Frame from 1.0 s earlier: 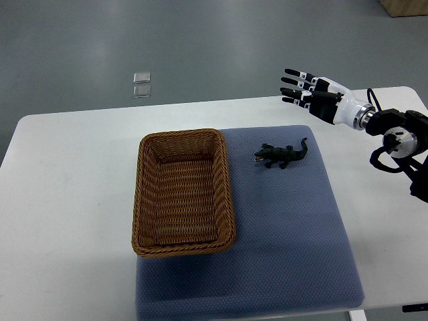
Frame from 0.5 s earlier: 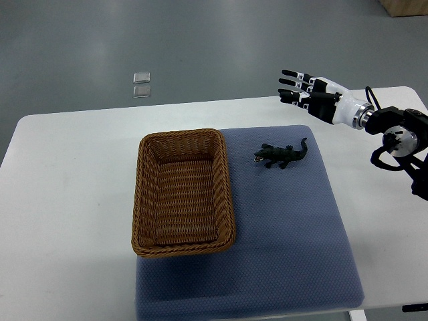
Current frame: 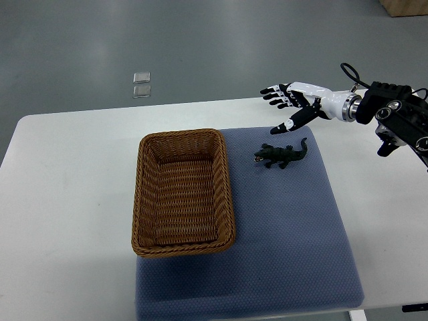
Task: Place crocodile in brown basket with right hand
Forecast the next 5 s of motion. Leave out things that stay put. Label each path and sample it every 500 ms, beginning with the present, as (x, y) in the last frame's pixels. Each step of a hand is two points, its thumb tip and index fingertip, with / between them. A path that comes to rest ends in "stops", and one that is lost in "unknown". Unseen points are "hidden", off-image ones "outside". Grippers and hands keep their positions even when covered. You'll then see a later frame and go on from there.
dark green toy crocodile: (282, 154) (282, 154) (282, 154) (281, 154) (281, 154) (281, 154) (280, 150) (282, 145) (275, 126) (216, 125) (180, 158)
white and black robot hand: (272, 132)/(261, 92) (276, 150)/(246, 116) (285, 159)/(260, 125) (284, 160)/(262, 132) (281, 160)/(262, 138) (278, 159)/(262, 145) (275, 155)/(260, 142) (277, 150)/(261, 137) (273, 131)/(255, 118) (219, 131)/(195, 119) (183, 164)/(158, 155)

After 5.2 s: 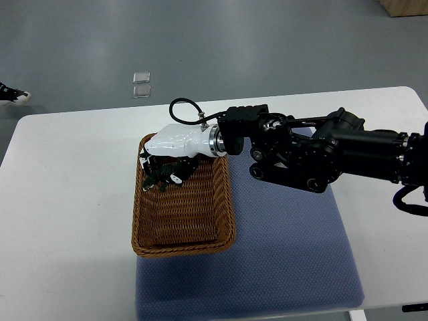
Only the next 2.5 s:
dark green toy crocodile: (169, 174) (169, 178) (169, 183) stops
white and black robot hand: (172, 180)/(146, 173) (185, 169)/(152, 144) (198, 157)/(158, 116) (226, 130)/(219, 91) (250, 112)/(255, 89) (256, 108)/(261, 90)

